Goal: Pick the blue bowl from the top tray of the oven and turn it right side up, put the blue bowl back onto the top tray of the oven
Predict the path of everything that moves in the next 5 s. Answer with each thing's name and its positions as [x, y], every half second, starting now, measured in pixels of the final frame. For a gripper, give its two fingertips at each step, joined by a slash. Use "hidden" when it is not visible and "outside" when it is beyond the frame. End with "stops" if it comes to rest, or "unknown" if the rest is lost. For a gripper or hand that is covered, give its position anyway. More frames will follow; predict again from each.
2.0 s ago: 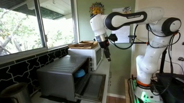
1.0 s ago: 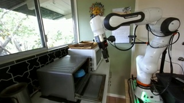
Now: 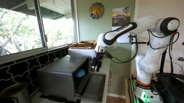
gripper: [97, 72]/[93, 71] [97, 72]/[93, 71] [93, 72]/[89, 70] [91, 73]/[86, 69] [90, 74]/[85, 69] [89, 76]/[84, 70] [88, 76]/[83, 69] [87, 76]/[82, 68] [86, 76]/[82, 69] [86, 75]/[82, 69] [84, 75]/[81, 70]

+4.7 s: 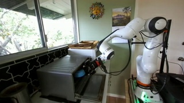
blue bowl: [79, 73] [79, 73] [79, 73] [79, 73] [80, 73] [82, 73] [85, 73] [88, 73] [91, 72] [90, 71] [90, 69]
gripper: [85, 75]/[82, 70] [84, 75]/[81, 70] [84, 75]/[81, 70] [84, 74]/[81, 70] [85, 74]/[82, 70] [87, 74]/[85, 70] [90, 72]/[88, 70] [93, 71]/[91, 71] [95, 69]/[94, 70] [96, 66]/[96, 68] [94, 63]/[95, 67]

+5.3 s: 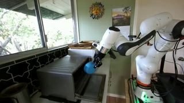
blue bowl: [90, 68] [88, 70] [86, 71] [86, 70] [85, 69] [85, 69] [83, 70] [82, 71] [80, 71] [79, 72] [78, 73]
gripper: [93, 63]/[95, 67] [91, 64]/[93, 69] [89, 65]/[91, 71] [89, 65]/[91, 70] [88, 63]/[90, 69] [87, 63]/[89, 68] [86, 65]/[88, 70] [84, 65]/[86, 70] [83, 66]/[85, 71] [83, 65]/[86, 74] [83, 64]/[87, 73]

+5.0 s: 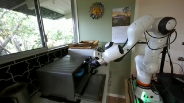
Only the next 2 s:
gripper: [83, 64]/[87, 73] [83, 64]/[88, 73] [87, 61]/[92, 69] [93, 56]/[97, 63] [94, 53]/[97, 58]

